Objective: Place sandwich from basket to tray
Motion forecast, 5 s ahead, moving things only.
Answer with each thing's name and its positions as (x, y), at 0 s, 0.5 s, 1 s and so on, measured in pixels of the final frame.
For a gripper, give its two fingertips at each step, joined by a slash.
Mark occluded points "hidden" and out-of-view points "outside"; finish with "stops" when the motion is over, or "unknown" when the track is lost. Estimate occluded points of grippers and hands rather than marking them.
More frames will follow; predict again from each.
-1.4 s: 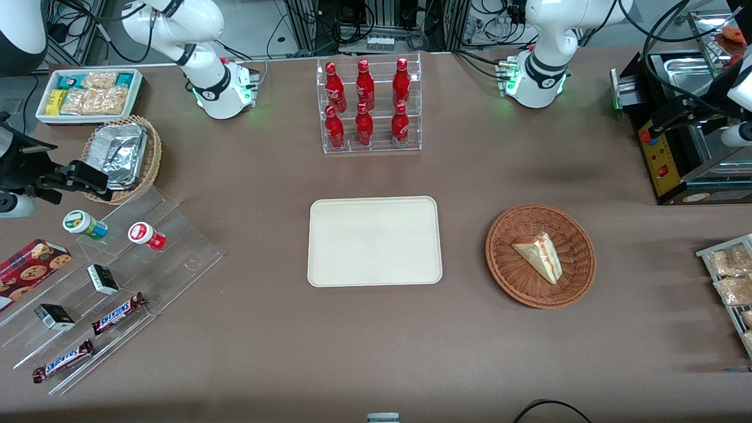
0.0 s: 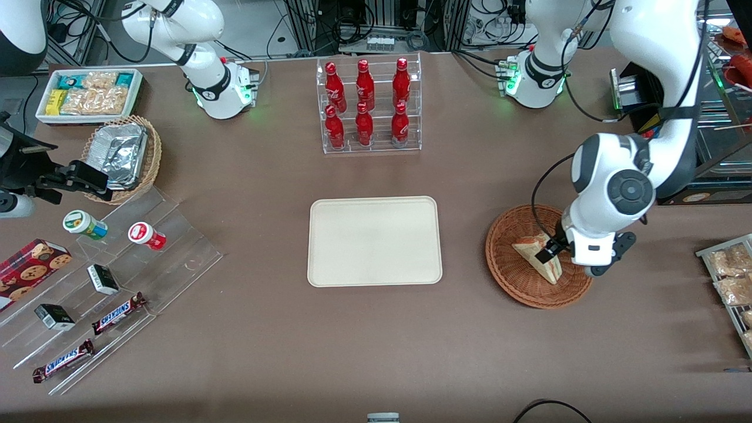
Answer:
triangular sandwich: (539, 256) (539, 256) (541, 255) (535, 247) (456, 234) (387, 232) (370, 233) stops
gripper: (543, 255)/(567, 232) (534, 253)/(555, 231) (536, 250)/(549, 236) (545, 236)/(550, 232) (449, 204)/(455, 202) (376, 216)/(381, 215) (367, 220)/(377, 219) (369, 222)/(403, 215) (451, 205)/(491, 189) (586, 177)/(634, 165) (642, 146)/(691, 142)

